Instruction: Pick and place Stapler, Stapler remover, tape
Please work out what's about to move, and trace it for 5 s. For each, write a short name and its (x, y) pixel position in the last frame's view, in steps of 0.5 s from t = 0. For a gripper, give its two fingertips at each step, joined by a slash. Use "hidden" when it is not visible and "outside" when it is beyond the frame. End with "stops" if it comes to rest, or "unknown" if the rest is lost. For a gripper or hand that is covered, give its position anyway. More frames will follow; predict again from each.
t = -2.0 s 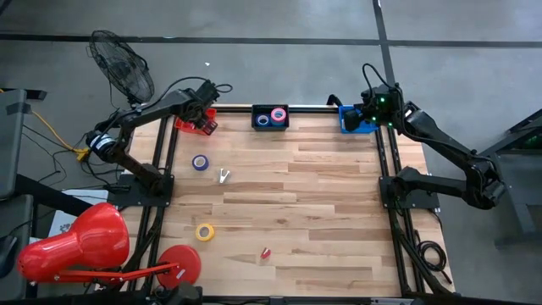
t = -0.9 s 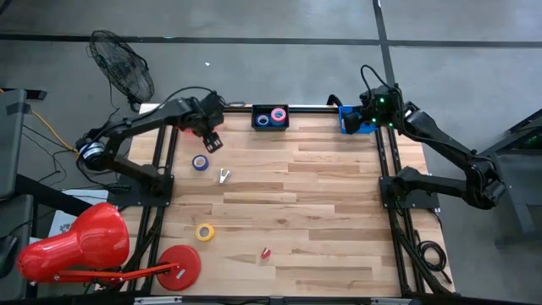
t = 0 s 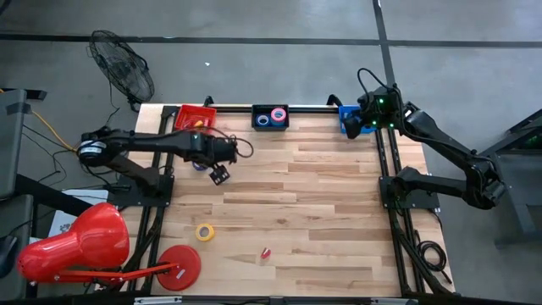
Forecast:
silver staple remover: hidden (224, 175) (224, 175) (224, 175) (224, 175) (224, 175) (224, 175) (224, 175) hidden (291, 152) (292, 152)
robot's left gripper: (208, 154)/(218, 168) (212, 171)/(226, 184) (211, 182)/(225, 193) (210, 181)/(225, 190) (211, 178)/(226, 186) (214, 177)/(226, 183) (219, 179)/(223, 181) (226, 178)/(229, 180) (263, 173)/(265, 177) (286, 151)/(287, 156) (292, 150)/(292, 154)
robot's right gripper: (340, 120)/(350, 113) (340, 123)/(349, 115) (340, 124)/(348, 116) (340, 124)/(348, 116) (340, 124)/(348, 115) (340, 124)/(348, 115) (340, 125)/(348, 116) (337, 131)/(343, 122) (329, 147)/(329, 133) (321, 152)/(320, 137) (308, 152)/(307, 136)

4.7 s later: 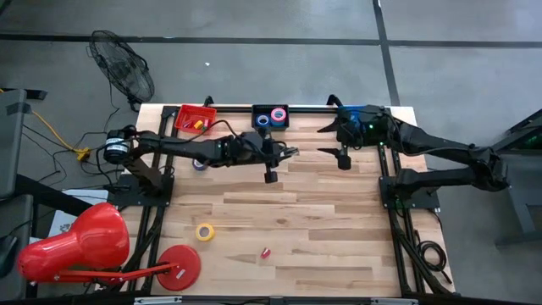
silver staple remover: (291, 152) (292, 152) (293, 152) (293, 153) (296, 151) (302, 148) hidden hidden (348, 123) hidden hidden
robot's left gripper: (290, 149)/(291, 154) (292, 150)/(292, 154) (291, 150)/(292, 155) (291, 150)/(292, 155) (291, 148)/(292, 156) (284, 147)/(286, 160) (282, 146)/(284, 159) (272, 151)/(273, 164) (262, 157)/(261, 169) (258, 158)/(256, 170) (258, 159)/(257, 171)
robot's right gripper: (317, 149)/(318, 133) (302, 158)/(300, 142) (296, 160)/(295, 145) (296, 156)/(295, 150) (296, 156)/(296, 151) (303, 150)/(304, 145) (335, 123)/(338, 120) (361, 106)/(365, 106) (362, 110)/(366, 110) (359, 114)/(367, 114) (356, 114)/(369, 115)

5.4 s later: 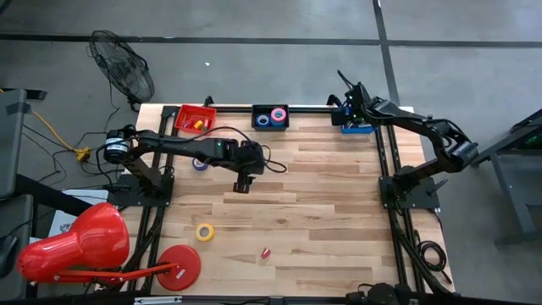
robot's left gripper: (257, 164)/(255, 176) (256, 177)/(255, 189) (254, 195)/(255, 206) (249, 218)/(251, 231) (255, 229)/(257, 242) (265, 238)/(269, 251) (264, 238)/(268, 256) (264, 240)/(267, 257) (266, 242)/(269, 259) (267, 242)/(270, 259) (260, 243)/(266, 260)
robot's right gripper: (342, 117)/(354, 116) (330, 116)/(341, 112) (328, 116)/(338, 109) (328, 124)/(337, 116) (326, 138)/(335, 128) (326, 147)/(334, 136) stops

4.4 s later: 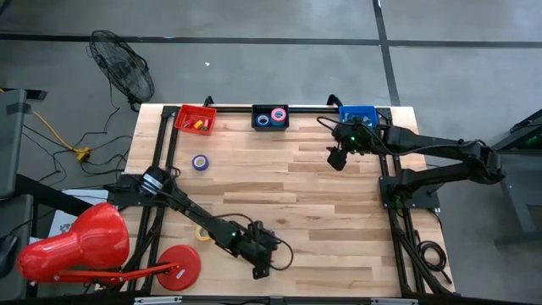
robot's left gripper: (269, 243)/(272, 260) (261, 242)/(266, 259) (257, 247)/(262, 262) (257, 247)/(262, 258) (257, 247)/(260, 253) (259, 245)/(260, 248) (254, 217)/(256, 220) (241, 179)/(243, 181) (223, 140)/(225, 143) (204, 119)/(205, 122) (199, 122)/(201, 124)

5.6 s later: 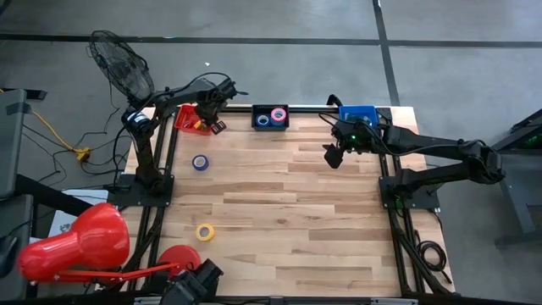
yellow tape roll: (205, 232) (205, 232) (205, 232) (205, 232) (205, 232) (205, 232) hidden hidden hidden hidden (249, 159)
robot's left gripper: (202, 117)/(205, 121) (200, 116)/(206, 123) (209, 116)/(213, 126) (212, 135)/(214, 146) (208, 172)/(208, 183) (196, 200)/(199, 210) (189, 219)/(197, 227) (192, 227)/(201, 234) (198, 231)/(200, 233) (225, 209)/(226, 209) (244, 160)/(245, 161)

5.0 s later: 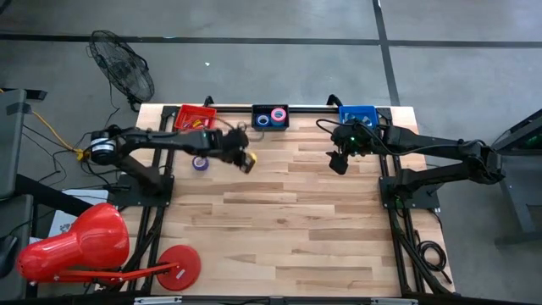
yellow tape roll: (249, 159) (246, 123) (247, 103) (258, 98) (261, 103) (262, 109) (263, 114) stops
robot's left gripper: (244, 157)/(245, 158) (241, 118)/(242, 119) (241, 98)/(242, 99) (254, 91)/(255, 93) (260, 96)/(260, 97) (263, 104)/(263, 106) (261, 107)/(261, 108) (262, 109)/(262, 112) (262, 102)/(262, 109) (248, 111)/(247, 117) (236, 114)/(235, 121)

